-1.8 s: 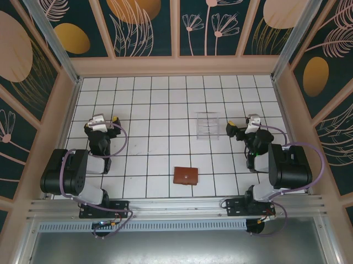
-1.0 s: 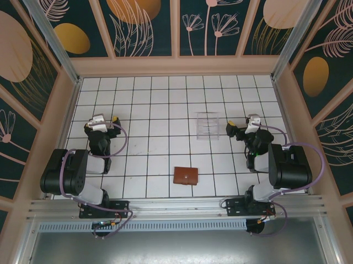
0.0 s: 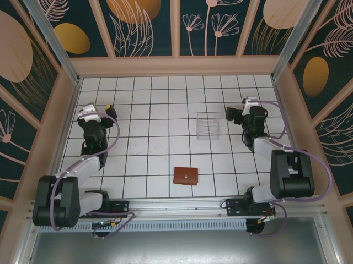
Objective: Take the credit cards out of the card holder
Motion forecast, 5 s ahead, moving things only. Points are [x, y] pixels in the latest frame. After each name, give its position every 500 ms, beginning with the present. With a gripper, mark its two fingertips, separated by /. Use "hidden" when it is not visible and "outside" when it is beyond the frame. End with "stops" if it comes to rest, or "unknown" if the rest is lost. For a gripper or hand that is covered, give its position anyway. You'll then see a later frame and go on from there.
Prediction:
clear acrylic card stand: [208, 125] [208, 125] [208, 125] [207, 125] [200, 123] [185, 118] [179, 114] stops
robot's left gripper: [89, 110]/[108, 103] [107, 101]/[126, 95] [111, 113]/[130, 110] [109, 114]/[128, 110] [109, 114]/[128, 110] [109, 114]/[128, 110] [109, 114]/[128, 110] [109, 114]/[128, 111] [113, 117]/[131, 114] [125, 120]/[141, 117] [126, 121]/[142, 118]
robot's right gripper: [226, 111]/[243, 106] [219, 117]/[227, 115] [214, 124]/[219, 123] [213, 122]/[214, 122] [208, 120]/[208, 120] [188, 114]/[188, 114] [185, 111]/[185, 111] [185, 110]/[188, 109] [177, 134]/[183, 131] [173, 184]/[179, 180] [174, 197]/[186, 192]

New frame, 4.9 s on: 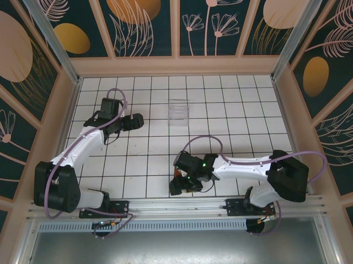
brown leather card holder: [186, 176] [182, 172] [178, 167] [175, 162] [172, 154] [169, 147] stops
robot's left gripper: [126, 121]/[142, 118] [126, 121]/[142, 118] [125, 126]/[142, 123] [125, 126]/[142, 122] [123, 125]/[140, 121] [133, 128]/[148, 122] [144, 135]/[155, 130] [151, 137]/[161, 133] [149, 135]/[160, 131] stops
robot's right gripper: [174, 200]/[184, 194] [177, 181]/[190, 177] [166, 170]/[179, 165] [163, 168]/[177, 163] [162, 149]/[175, 148] [162, 144]/[176, 140] [169, 146]/[174, 136] [174, 158]/[173, 148] [172, 153]/[170, 146] stops

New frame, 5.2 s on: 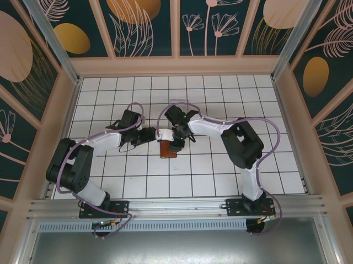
robot's left gripper: [148, 138]/[158, 134] [157, 143]/[163, 140] [155, 142]/[161, 139] [150, 133]/[156, 130] [145, 132]/[152, 129] [146, 132]/[152, 129] [146, 132]/[153, 129] [148, 131]/[154, 129] [156, 135]/[164, 132] [159, 140]/[169, 138] [157, 143]/[167, 141]
robot's right gripper: [169, 153]/[167, 147] [167, 154]/[166, 152] [166, 156]/[166, 150] [161, 154]/[165, 147] [158, 152]/[172, 147] [164, 155]/[175, 152] [168, 154]/[177, 152] [175, 154]/[176, 153] [172, 149]/[172, 149] [170, 145]/[170, 145] [171, 146]/[172, 146]

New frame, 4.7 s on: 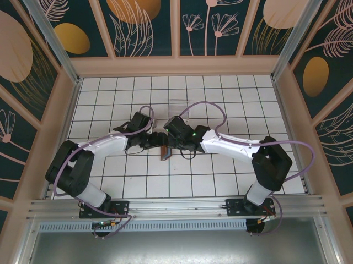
brown leather card holder: [167, 148] [167, 148] [167, 148] [167, 148] [168, 148] [168, 148] [169, 148] [174, 148] stops
robot's left gripper: [159, 142]/[169, 140] [154, 141]/[164, 140] [148, 143]/[156, 141] [145, 137]/[154, 136] [150, 138]/[158, 137] [158, 144]/[165, 143] [160, 147]/[166, 147] stops
robot's right gripper: [170, 145]/[170, 145] [175, 146]/[175, 146] [177, 145]/[177, 145] [165, 140]/[165, 140] [163, 141]/[163, 141] [173, 142]/[173, 142] [181, 144]/[181, 144] [195, 150]/[195, 150] [196, 152]/[198, 151] [188, 140]/[194, 138] [172, 144]/[174, 144]

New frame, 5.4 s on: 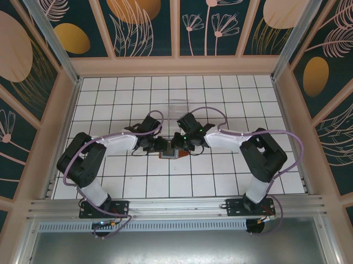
brown leather card holder: [174, 148] [175, 149] [176, 149] [178, 153] [178, 156] stops
black credit card: [169, 148] [169, 148] [170, 148] [171, 152] [172, 156] stops
robot's left gripper: [162, 147]/[168, 147] [162, 147]/[167, 147] [160, 150]/[166, 149] [160, 148]/[166, 147] [162, 148]/[168, 147] [164, 154]/[169, 154] stops
robot's right gripper: [170, 150]/[172, 150] [174, 153]/[176, 153] [175, 154]/[176, 154] [176, 158]/[177, 158] [177, 161]/[177, 161] [178, 162]/[179, 162] [177, 160]/[179, 160] [176, 160]/[179, 160] [176, 161]/[179, 161] [177, 161]/[179, 161] [180, 159]/[181, 159]

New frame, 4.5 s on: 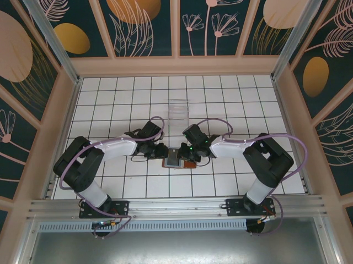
robot's right gripper: [177, 161]/[179, 161] [180, 160]/[181, 160] [179, 159]/[181, 159] [178, 158]/[180, 158] [177, 160]/[179, 160] [177, 160]/[178, 160] [176, 160]/[177, 160] [178, 160]/[178, 160] [178, 161]/[179, 161] [177, 160]/[178, 161] [184, 160]/[184, 160]

